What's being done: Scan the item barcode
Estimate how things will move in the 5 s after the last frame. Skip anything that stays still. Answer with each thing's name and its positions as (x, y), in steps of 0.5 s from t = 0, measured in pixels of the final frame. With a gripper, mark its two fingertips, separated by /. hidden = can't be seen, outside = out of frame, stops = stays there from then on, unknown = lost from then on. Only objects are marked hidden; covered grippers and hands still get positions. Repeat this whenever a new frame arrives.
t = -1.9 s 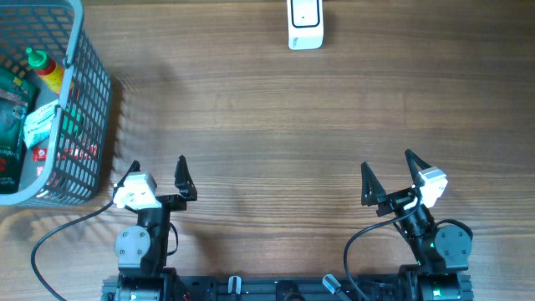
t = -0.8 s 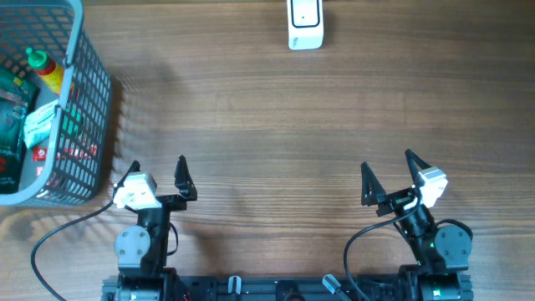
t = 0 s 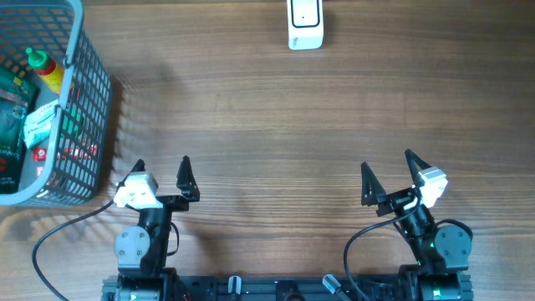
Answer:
green-lidded jar: (70, 123) (70, 123) hidden hidden (70, 123) (70, 123) (70, 123) (70, 125) (69, 127) (69, 127) (26, 96)
robot's left gripper: (143, 160)/(185, 157) (119, 147)/(168, 144) (82, 65)/(140, 53) outside/(38, 31) (10, 120)/(43, 85) outside/(6, 87) (26, 138)/(33, 96) (63, 142)/(71, 103) (72, 141)/(77, 114) (73, 143)/(78, 117) (29, 114)/(34, 84)

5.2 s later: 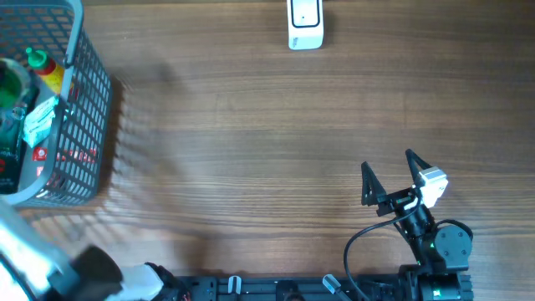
green-lidded jar: (8, 84) (105, 79) (162, 98) (218, 116) (274, 134) (279, 137) (283, 140) stops
robot's left gripper: outside/(4, 66) (85, 94)/(106, 66) (213, 105)/(242, 97) (268, 118)/(291, 128) (265, 124)/(288, 138) (273, 116)/(304, 143) (122, 41)/(179, 40) outside outside/(25, 111) (19, 183)/(61, 161) (35, 185)/(54, 175)

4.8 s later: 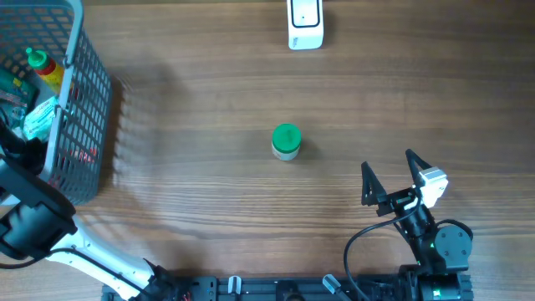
small red and white pack: (50, 176) hidden hidden hidden (145, 61) (221, 132) (229, 143) stops
robot's left gripper: (28, 192)/(61, 173) (45, 178)/(46, 177) (6, 142)/(7, 142) outside (140, 55)/(141, 55) (218, 124)/(219, 124) (231, 140)/(232, 140) (226, 134)/(251, 130) (212, 78)/(259, 70) (63, 39)/(114, 4) outside/(21, 27)

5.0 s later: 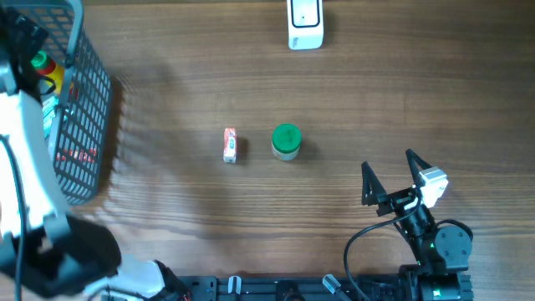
red sauce bottle with yellow label and green cap: (52, 74) (52, 74) (52, 74) (41, 67) (29, 59) (86, 68) (144, 77) (206, 88) (250, 104) (258, 114) (261, 119)
robot's left gripper: outside/(21, 27) (22, 82)/(49, 50) (29, 82)/(47, 55) (33, 75)/(42, 61) outside/(4, 36) outside (117, 56)/(137, 44) (199, 61)/(217, 55) (252, 76)/(269, 80) (258, 86)/(274, 90) (245, 96)/(281, 104)

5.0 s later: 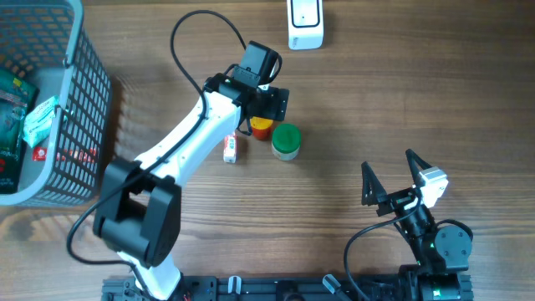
light teal wipes packet: (42, 120) (42, 120) hidden (42, 120) (42, 120) (43, 116) (42, 107) (28, 73) (75, 47) (208, 57) (272, 106)
robot's left gripper: (245, 97)/(280, 105) (226, 86)/(270, 94) (11, 84)/(50, 40) (18, 110)/(12, 64) (68, 138)/(52, 102) (55, 118)/(53, 113) (51, 106)/(50, 105) (8, 86)/(8, 85) (72, 51)/(72, 50) (247, 68)/(248, 67) (333, 113)/(333, 113)

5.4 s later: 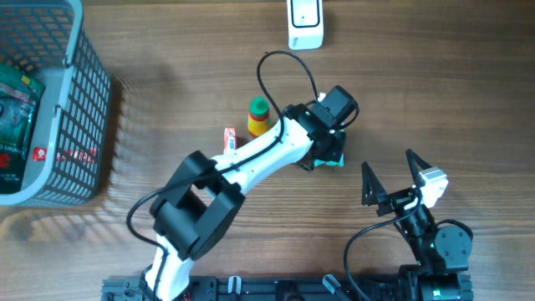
red stick sachet: (65, 155) (65, 155) (65, 155) (65, 155) (65, 155) (65, 155) (52, 146) (30, 130) (9, 115) (100, 122) (196, 131)
robot's left gripper: (329, 149)/(330, 150) (318, 153)/(330, 157) (314, 118)/(330, 121) (87, 59)/(133, 35) outside (41, 159)/(49, 129) (58, 161)/(64, 141) (62, 159)/(62, 159) outside (67, 77)/(67, 77) (208, 128)/(208, 128)

